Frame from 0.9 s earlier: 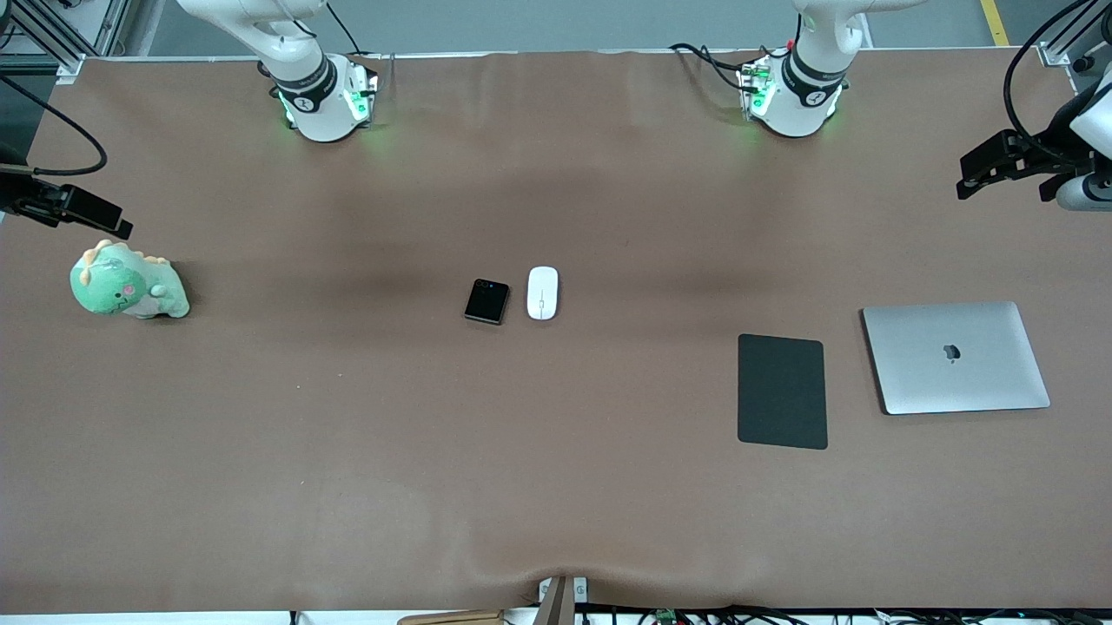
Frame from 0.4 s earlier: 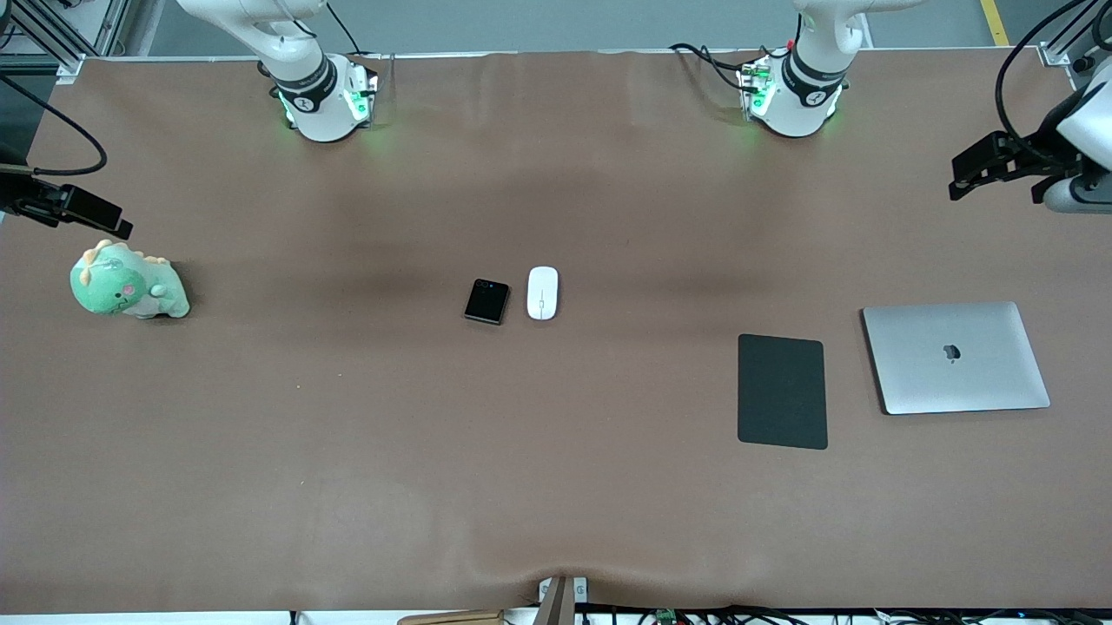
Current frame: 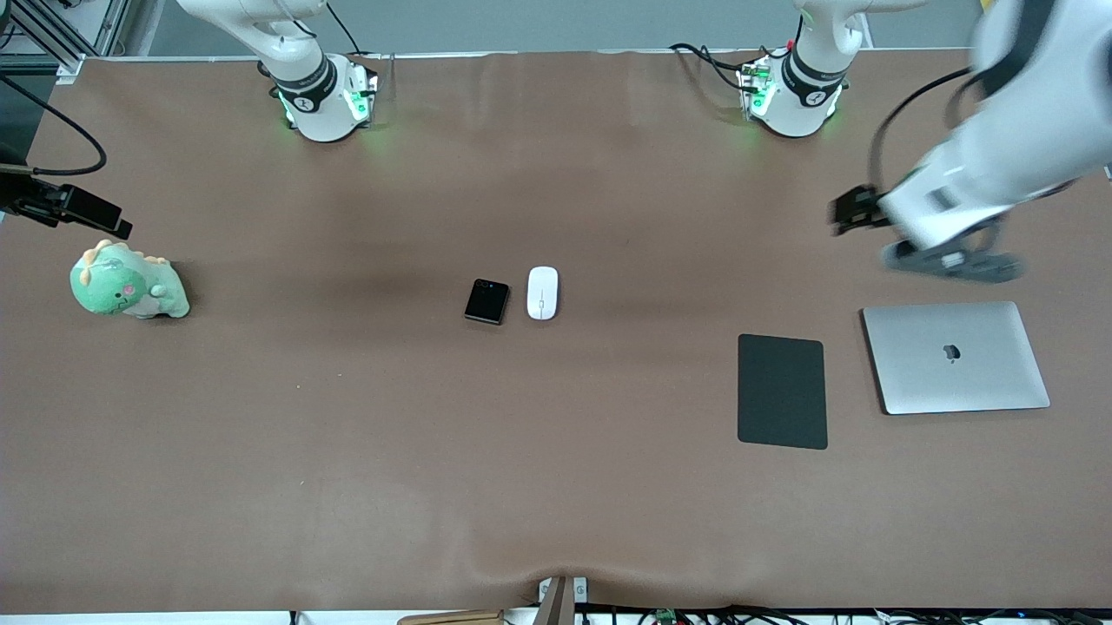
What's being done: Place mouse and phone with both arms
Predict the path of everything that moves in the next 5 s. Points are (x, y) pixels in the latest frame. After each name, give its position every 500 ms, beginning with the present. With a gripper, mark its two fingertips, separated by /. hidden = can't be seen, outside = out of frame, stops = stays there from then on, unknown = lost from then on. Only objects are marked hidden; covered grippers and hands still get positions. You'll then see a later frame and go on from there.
white computer mouse: (542, 292) (542, 292) (542, 292) (542, 292) (542, 292) (545, 296) (556, 312) hidden hidden (787, 384) (787, 384)
robot's left gripper: (842, 229)/(910, 238) (666, 263)/(724, 265) (558, 269)/(608, 265) (520, 286)/(565, 281) (516, 293)/(558, 289) (523, 294)/(551, 291) (553, 322)/(583, 318) (674, 373)/(706, 370) (748, 388)/(780, 389) (775, 384)/(805, 387) (766, 383)/(813, 387)
robot's right gripper: (62, 221)/(127, 232) (61, 221)/(126, 232) (61, 221)/(126, 232) (61, 221)/(126, 232) (61, 221)/(126, 232) (89, 240)/(153, 249) (191, 263)/(254, 262) (334, 272)/(392, 258) (409, 280)/(464, 278) (473, 301)/(521, 305) (466, 312)/(510, 317)

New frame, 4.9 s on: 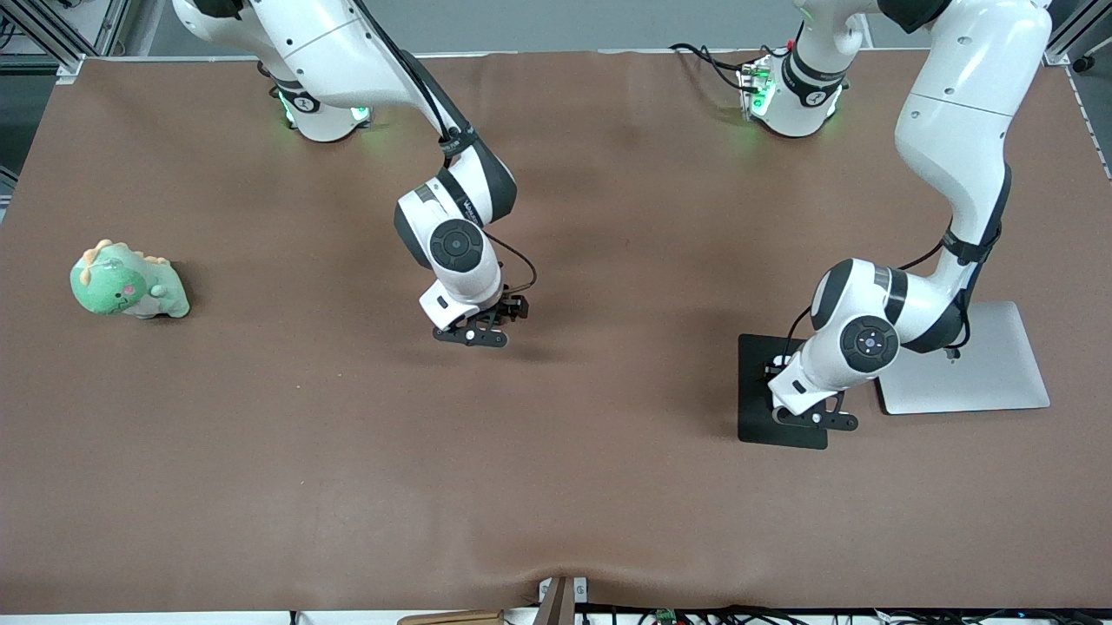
small black phone: hidden hidden hidden (486, 303) (387, 334) (248, 344) (191, 329) (210, 325) stops
robot's left gripper: (766, 381)/(811, 386) (813, 407)/(870, 410) (883, 394)/(951, 391) (906, 377)/(977, 372) (925, 315)/(997, 306) (950, 253)/(1025, 242) (958, 217)/(1038, 208) (952, 205)/(1029, 203) (938, 204)/(1014, 202) (923, 202)/(999, 203) (929, 204)/(1004, 203)
robot's right gripper: (467, 312)/(512, 316) (463, 310)/(506, 315) (461, 307)/(504, 315) (465, 309)/(499, 316) (388, 342)/(426, 349) (221, 359)/(259, 360) (170, 340)/(206, 341) (188, 335)/(222, 335) (175, 340)/(217, 341) (127, 344)/(181, 340) (120, 280)/(184, 281)

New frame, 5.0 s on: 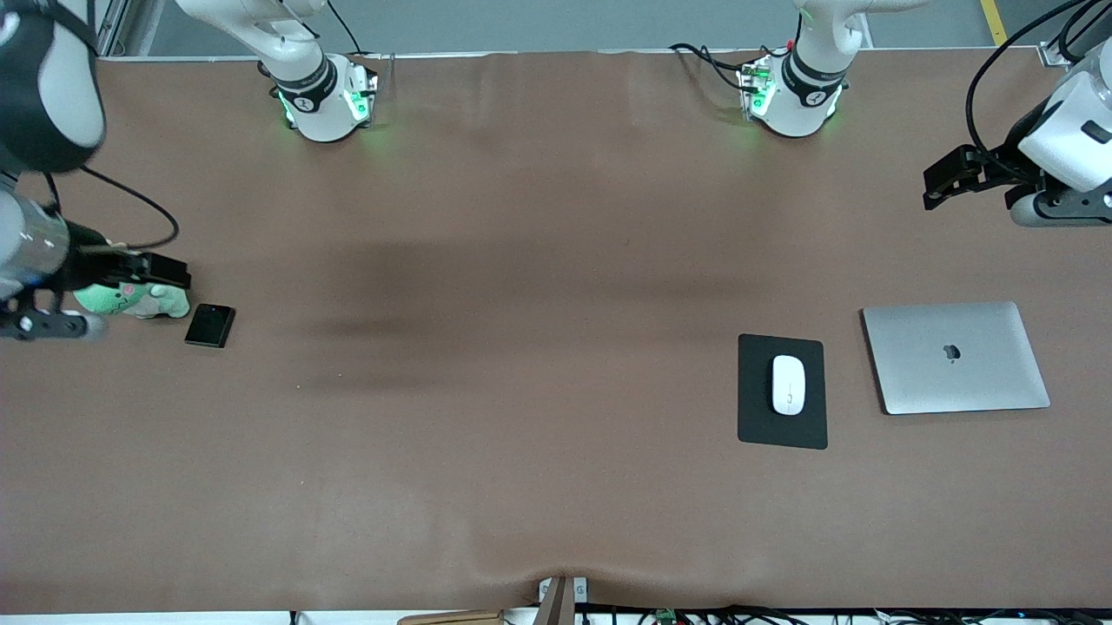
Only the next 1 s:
robot's right gripper: (121, 282)/(185, 282) (33, 222)/(102, 230) (25, 212)/(93, 220)

